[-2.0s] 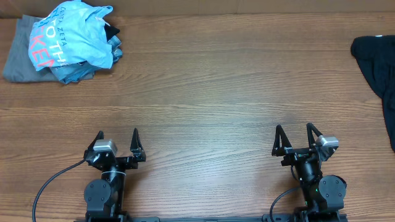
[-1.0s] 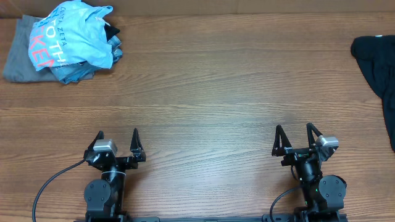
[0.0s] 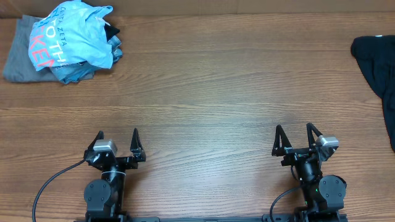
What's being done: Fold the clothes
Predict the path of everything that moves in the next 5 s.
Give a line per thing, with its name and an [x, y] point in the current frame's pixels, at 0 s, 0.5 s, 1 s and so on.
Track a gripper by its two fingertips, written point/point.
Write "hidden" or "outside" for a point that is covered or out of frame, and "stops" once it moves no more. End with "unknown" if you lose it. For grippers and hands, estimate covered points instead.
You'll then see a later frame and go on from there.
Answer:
robot's right gripper: [279, 126]/[308, 125] [279, 126]/[308, 125] [279, 126]/[308, 125] [279, 126]/[308, 125] [279, 126]/[308, 125] [279, 126]/[308, 124] [257, 145]/[265, 137] [282, 125]/[300, 113] [360, 31]/outside [394, 73]/outside [391, 96]/outside

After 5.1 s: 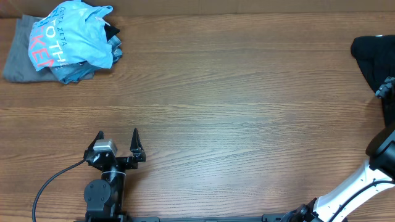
robot's right gripper: [390, 96]/outside [385, 102]/outside [386, 104]/outside [386, 98]/outside [391, 93]/outside outside [393, 98]/outside [394, 98]/outside outside outside outside

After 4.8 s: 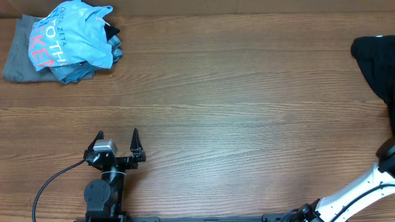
black t-shirt: [381, 70] [378, 75] [360, 70] [273, 74] [204, 77] stops
robot's left gripper: [103, 132]/[135, 130] [103, 132]/[135, 130] [103, 132]/[135, 130] [103, 132]/[135, 130] [103, 132]/[136, 130] [103, 132]/[135, 130] [115, 126]/[146, 130] [131, 115]/[161, 127] [159, 96]/[188, 105] [158, 100]/[185, 107] [163, 101]/[180, 105]
robot's right gripper: outside [384, 66]/[386, 67] [322, 49]/[323, 49] [177, 69]/[180, 69] [185, 77]/[198, 78] [271, 66]/[299, 81] [270, 76]/[296, 91] stops

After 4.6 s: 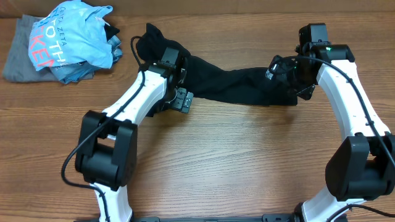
black t-shirt: [204, 77] [204, 77] [204, 77] [204, 77] [204, 77] [204, 77] [204, 77] [204, 78] [207, 82] [215, 88] [217, 109]
robot's left gripper: [158, 100]/[184, 108] [163, 101]/[181, 105] [166, 100]/[179, 103] [173, 100]/[174, 100] [173, 100]/[173, 100] [173, 100]/[173, 100] [173, 100]/[173, 100] [173, 100]/[173, 100] [169, 107]/[169, 107] [156, 85]/[156, 85] [95, 110]/[95, 110]
robot's right gripper: [267, 76]/[292, 91] [268, 76]/[293, 90] [267, 75]/[292, 90] [270, 74]/[289, 85] [267, 77]/[285, 88] [263, 89]/[277, 97] [263, 96]/[273, 102] [268, 102]/[268, 102] [268, 102]/[268, 102] [287, 79]/[287, 79] [333, 84]/[334, 84]

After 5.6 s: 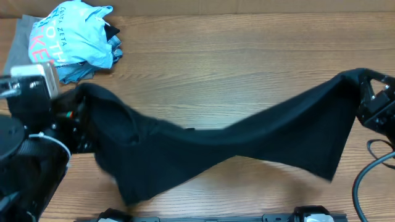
black t-shirt: [219, 138] [205, 120] [188, 142] [219, 120] stops
robot's left gripper: [85, 91]/[85, 91] outside outside outside [118, 26]/[148, 29] [119, 28]/[155, 33] [121, 48]/[162, 51] [105, 82]/[150, 83] [133, 150]/[169, 150] [142, 190]/[175, 189] [148, 206]/[180, 202]
robot's right gripper: [365, 74]/[365, 74] outside outside [330, 0]/[330, 0] [304, 23]/[329, 41] [311, 25]/[339, 46] [314, 35]/[344, 58] [324, 54]/[357, 77] [301, 76]/[330, 97] [298, 77]/[326, 98] [301, 76]/[329, 97]

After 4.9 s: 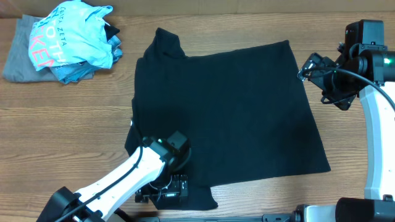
black t-shirt: [217, 120] [217, 120] [217, 120] [217, 120] [217, 120] [217, 120] [217, 120] [216, 120] [216, 112] [215, 102] [215, 98]
robot's left gripper: [148, 203]/[180, 200] [147, 214]/[177, 209] [159, 212]/[176, 208] [161, 211]/[174, 209] [160, 211]/[174, 209] [161, 211]/[174, 208] [167, 210]/[168, 210] [166, 196]/[166, 196] [158, 166]/[158, 166] [155, 138]/[155, 138] [151, 131]/[151, 131]
robot's right gripper: [300, 76]/[328, 97] [302, 85]/[330, 106] [299, 101]/[326, 123] [314, 127]/[334, 154] [316, 145]/[327, 175] [310, 156]/[318, 185] [311, 165]/[314, 178] [312, 167]/[312, 167] [315, 150]/[315, 150] [303, 120]/[303, 120] [307, 112]/[307, 112]

